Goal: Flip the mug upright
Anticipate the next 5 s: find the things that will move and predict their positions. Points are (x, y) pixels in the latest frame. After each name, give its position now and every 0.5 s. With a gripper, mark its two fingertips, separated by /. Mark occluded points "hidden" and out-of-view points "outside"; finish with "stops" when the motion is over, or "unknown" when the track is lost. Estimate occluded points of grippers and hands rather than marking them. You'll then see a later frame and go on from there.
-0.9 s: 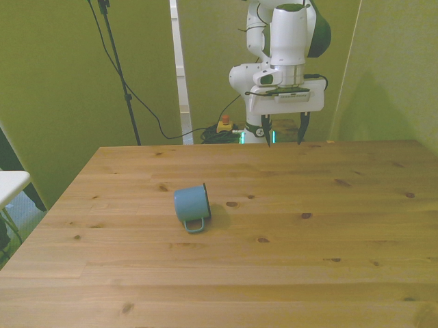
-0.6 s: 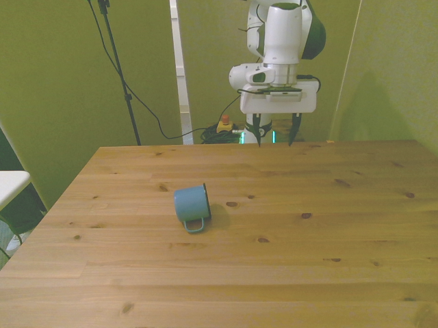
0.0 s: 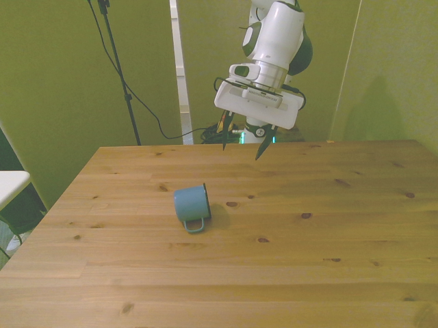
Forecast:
blue enamel mug: (192, 205) (192, 205) (192, 205) (192, 205) (192, 205) (192, 205) (192, 205) (192, 205) (190, 206) (190, 204) (196, 178)
gripper: (225, 148)/(255, 157) (221, 156)/(249, 169) (208, 173)/(235, 190) (195, 175)/(219, 195) (184, 177)/(206, 200) (177, 185)/(198, 209) (171, 182)/(191, 207) (172, 180)/(191, 205) (178, 187)/(188, 199) (183, 190)/(187, 194) (176, 162)/(176, 162)

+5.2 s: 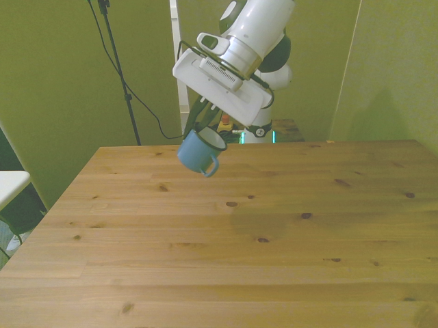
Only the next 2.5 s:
blue enamel mug: (201, 150) (266, 158) (284, 189) (291, 197) (297, 201) (300, 203)
gripper: (188, 139)/(188, 139) (248, 156)/(248, 156) (264, 189)/(264, 189) (280, 203)/(280, 203) (282, 204)/(282, 204) (275, 204)/(282, 203)

